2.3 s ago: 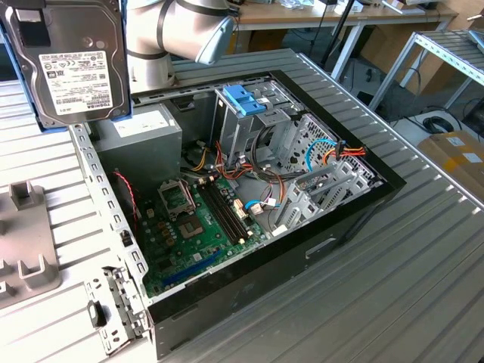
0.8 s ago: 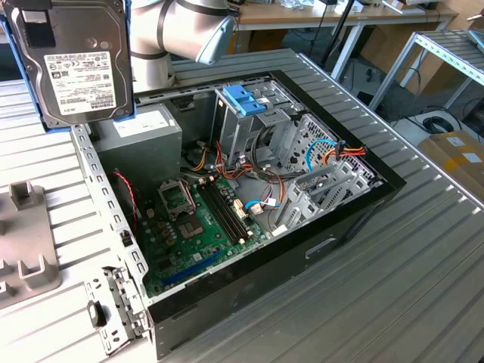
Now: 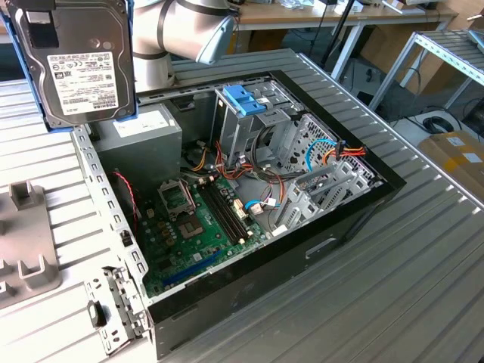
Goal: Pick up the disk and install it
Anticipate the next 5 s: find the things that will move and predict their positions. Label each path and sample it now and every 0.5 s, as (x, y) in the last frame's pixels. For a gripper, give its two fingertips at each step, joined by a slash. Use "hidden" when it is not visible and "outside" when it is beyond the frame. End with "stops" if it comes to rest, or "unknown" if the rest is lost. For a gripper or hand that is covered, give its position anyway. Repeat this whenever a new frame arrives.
hard disk in blue caddy: (76, 57) (77, 57) (79, 57) (81, 57) (84, 57) (87, 57) (90, 57) (91, 58) (92, 60) stops
gripper: (49, 38)/(54, 52) (51, 38)/(56, 52) (53, 38)/(58, 52) (54, 38)/(60, 52) (57, 39)/(62, 52) (60, 39)/(66, 52) (64, 39)/(70, 52) (66, 39)/(71, 52) (67, 41)/(72, 54) (68, 43)/(73, 56) (68, 44)/(74, 58)

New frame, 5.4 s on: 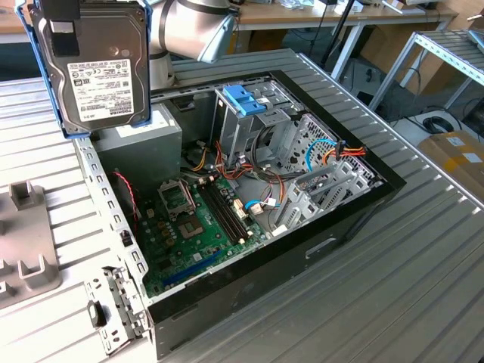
hard disk in blue caddy: (95, 64) (95, 65) (96, 67) (98, 71) (101, 78) (102, 80) (103, 82) (104, 83) (104, 85) (105, 86) (106, 88)
gripper: (69, 45)/(75, 59) (70, 47)/(76, 61) (70, 48)/(76, 62) (72, 52)/(78, 66) (76, 60)/(82, 75) (77, 61)/(83, 77) (78, 63)/(84, 78) (79, 65)/(85, 80) (79, 66)/(86, 82) (80, 67)/(87, 83) (81, 70)/(88, 85)

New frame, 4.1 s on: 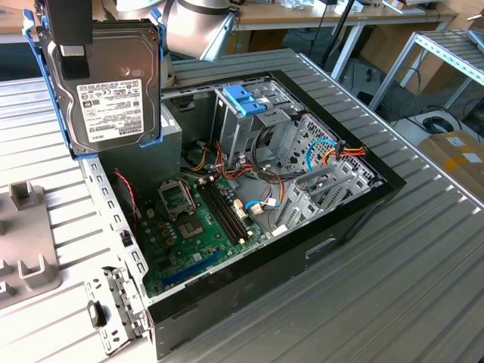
hard disk in blue caddy: (104, 85) (105, 87) (106, 89) (107, 91) (108, 93) (109, 94) (110, 96) (111, 98) (112, 100) stops
gripper: (80, 66)/(86, 82) (80, 68)/(87, 83) (82, 70)/(88, 86) (83, 72)/(89, 88) (84, 74)/(91, 91) (84, 76)/(91, 92) (85, 78)/(93, 95) (86, 80)/(93, 96) (87, 81)/(94, 98) stops

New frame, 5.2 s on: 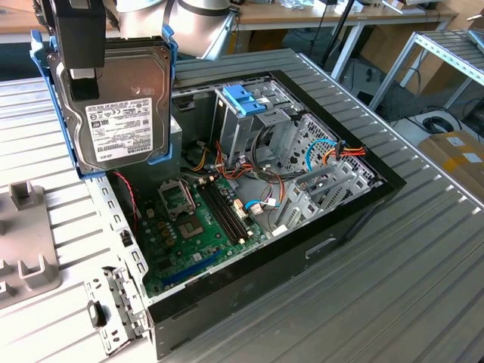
hard disk in blue caddy: (114, 104) (115, 106) (116, 108) (117, 110) (118, 112) (120, 115) (122, 119) (124, 122) (125, 125) (126, 128) (128, 130)
gripper: (89, 85)/(96, 102) (90, 87)/(98, 105) (91, 89)/(99, 107) (93, 92)/(100, 110) (94, 94)/(101, 112) (95, 97)/(103, 115) (97, 100)/(105, 119) (99, 104)/(107, 123) (100, 107)/(108, 126) (102, 109)/(110, 129) (103, 112)/(112, 132)

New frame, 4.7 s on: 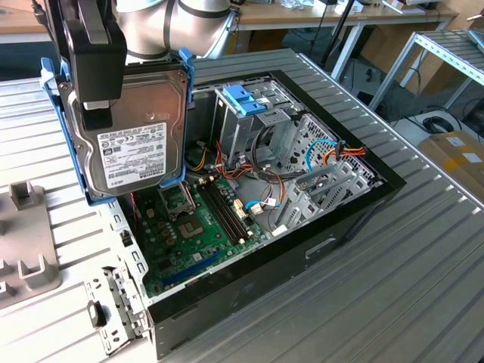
hard disk in blue caddy: (127, 129) (129, 130) (131, 130) (133, 131) (135, 131) (137, 132) (138, 132) (139, 133) (141, 134) (142, 136) (144, 137)
gripper: (102, 111)/(111, 130) (104, 112)/(112, 132) (105, 113)/(114, 132) (108, 113)/(117, 132) (110, 113)/(119, 132) (112, 113)/(121, 133) (113, 114)/(122, 133) (114, 114)/(123, 134) (116, 114)/(125, 134) (118, 116)/(127, 136) (119, 118)/(129, 138)

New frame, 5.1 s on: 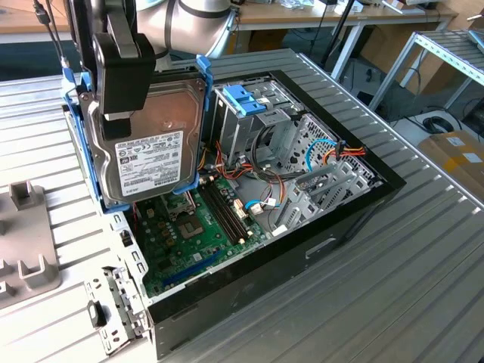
hard disk in blue caddy: (144, 138) (145, 140) (146, 141) (147, 143) (149, 145) (150, 148) (152, 150) (154, 153) (156, 156) (158, 158) (162, 158)
gripper: (120, 119)/(129, 139) (121, 121)/(131, 141) (122, 123)/(132, 143) (123, 125)/(133, 145) (124, 126)/(134, 147) (126, 129)/(136, 150) (127, 132)/(137, 153) (129, 134)/(139, 156) (130, 137)/(141, 159) (133, 139)/(143, 161) (138, 139)/(149, 161)

